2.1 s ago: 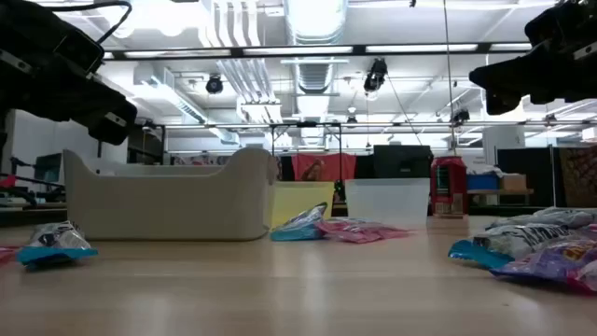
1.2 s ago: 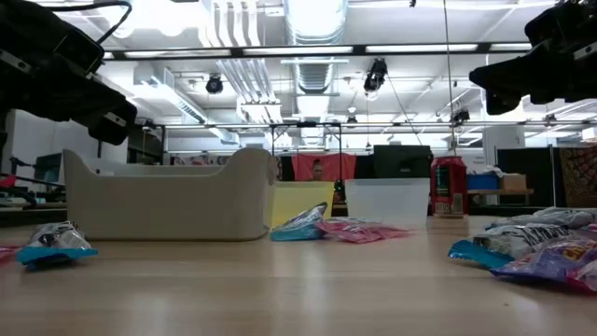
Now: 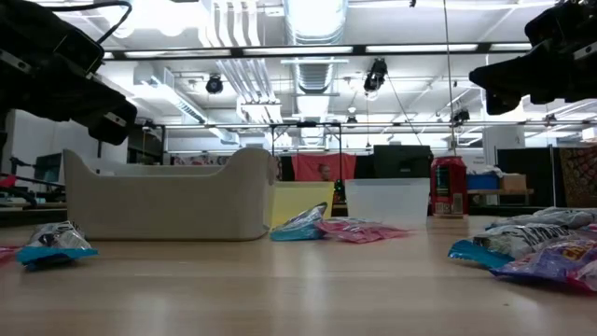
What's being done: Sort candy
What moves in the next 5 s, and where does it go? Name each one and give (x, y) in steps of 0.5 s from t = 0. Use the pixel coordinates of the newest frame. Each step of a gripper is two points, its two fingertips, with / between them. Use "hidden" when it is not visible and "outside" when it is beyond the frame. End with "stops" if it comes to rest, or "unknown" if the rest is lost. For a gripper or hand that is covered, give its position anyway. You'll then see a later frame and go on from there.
robot's left gripper: (118, 102)/(118, 102) (118, 102)/(118, 102) (128, 89)/(128, 89) outside (156, 11)/(156, 11) (177, 34)/(177, 34) (171, 26)/(171, 26) (174, 27)/(174, 27) (181, 13)/(181, 13) (191, 18)/(191, 18) (193, 22)/(193, 22)
robot's right gripper: (471, 89)/(469, 90) (471, 89)/(469, 90) (471, 89)/(469, 91) (472, 89)/(469, 91) (457, 87)/(456, 91) (485, 130)/(486, 133) (525, 169)/(528, 170) (529, 193)/(532, 193) (501, 195)/(523, 200) (502, 222)/(527, 225) (508, 227)/(514, 227)

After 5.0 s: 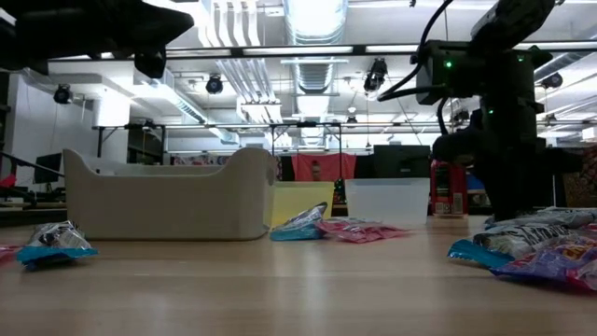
silver candy bar: (513, 222) (463, 161) (394, 108) (314, 84) (300, 122) (288, 153) hidden hidden hidden hidden hidden
robot's left gripper: (193, 22)/(193, 22) (194, 25)/(194, 25) (195, 27)/(195, 27) (195, 26)/(195, 26) (195, 27)/(195, 27) (199, 38)/(199, 38) (189, 42)/(189, 42) outside outside outside outside
robot's right gripper: (508, 227)/(514, 227) (492, 192)/(494, 193) (358, 72)/(359, 75) (308, 86)/(309, 87) (289, 124)/(292, 126) (277, 132)/(290, 136) (269, 126)/(283, 131) (288, 72)/(298, 82) (305, 11)/(310, 32) stops

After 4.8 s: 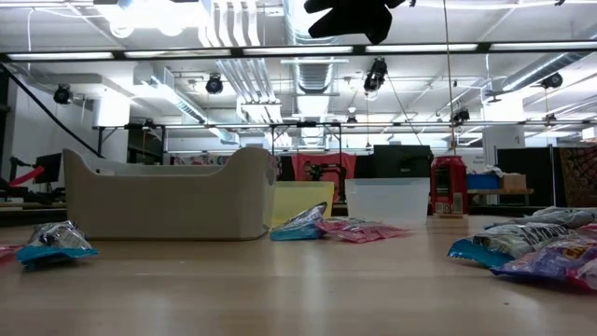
pink candy packet: hidden hidden hidden hidden hidden hidden hidden hidden hidden (134, 83) (182, 133)
robot's left gripper: outside outside outside outside outside outside outside outside outside (150, 104)/(150, 104) (178, 123)/(172, 125)
robot's right gripper: (307, 12)/(311, 33) (308, 15)/(311, 36) (308, 17)/(312, 37) (311, 21)/(315, 41) (311, 22)/(315, 41) (311, 22)/(315, 41) (312, 22)/(315, 42) (312, 22)/(315, 42) (312, 22)/(315, 42) (338, 54)/(341, 71) (360, 71)/(361, 85)

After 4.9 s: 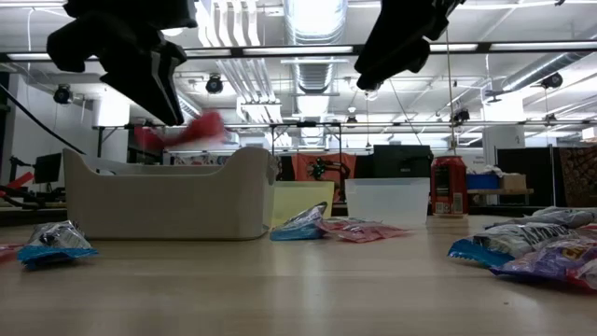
robot's left gripper: (178, 122)/(173, 124) (178, 95)/(166, 95) (176, 30)/(171, 27) (173, 43)/(170, 41) (176, 45)/(174, 43) (179, 50)/(177, 49) (180, 51)/(178, 49) (187, 55)/(186, 53) (192, 61)/(191, 59) (194, 57)/(192, 54) (194, 57)/(193, 53)
robot's right gripper: (359, 71)/(360, 86) (379, 83)/(384, 98) (464, 126)/(477, 135) (521, 171)/(528, 170) (462, 187)/(452, 185) (382, 222)/(370, 213) (383, 246)/(377, 241) (369, 200)/(369, 200) (337, 169)/(337, 169) (349, 183)/(343, 182) (373, 223)/(350, 213)

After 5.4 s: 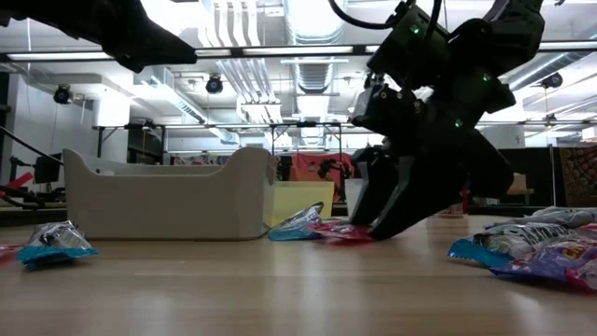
pink candy packet: (354, 231) (356, 231) (328, 114) hidden hidden hidden hidden hidden hidden hidden hidden
robot's left gripper: (195, 58)/(193, 55) (195, 61)/(194, 58) (192, 45)/(190, 41) (153, 20)/(148, 12) (44, 4)/outside outside outside outside outside outside outside
robot's right gripper: (379, 248)/(358, 239) (376, 246)/(374, 245) (326, 124)/(326, 124) (236, 108)/(237, 109) (220, 126)/(227, 129) (231, 118)/(244, 123) (278, 82)/(285, 89) (297, 67)/(301, 76) stops

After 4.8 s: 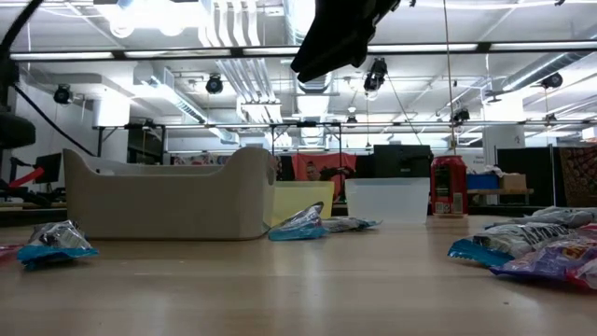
silver candy bar: hidden (78, 31) (164, 78) (237, 122) (255, 148) hidden hidden hidden hidden hidden hidden
blue and silver candy packet: (298, 225) (298, 225) (298, 225) (298, 225) (298, 225) (298, 225) (298, 225) (298, 225) (299, 220) (310, 183) (320, 145)
robot's left gripper: outside (109, 18)/(108, 17) (222, 46)/(223, 46) (237, 130)/(237, 130) (251, 158)/(252, 157) (253, 141)/(255, 139) (250, 77)/(248, 70) (224, 46)/(219, 36) (218, 51)/(214, 41) (219, 56)/(215, 48) (219, 56)/(216, 47)
robot's right gripper: (296, 69)/(301, 79) (329, 66)/(328, 78) (355, 96)/(352, 101) (362, 123)/(365, 128) (352, 121)/(359, 127) (349, 119)/(354, 126) (324, 161)/(325, 163) (309, 194)/(314, 194) (307, 212)/(311, 212) (310, 204)/(310, 204) (315, 135)/(315, 135)

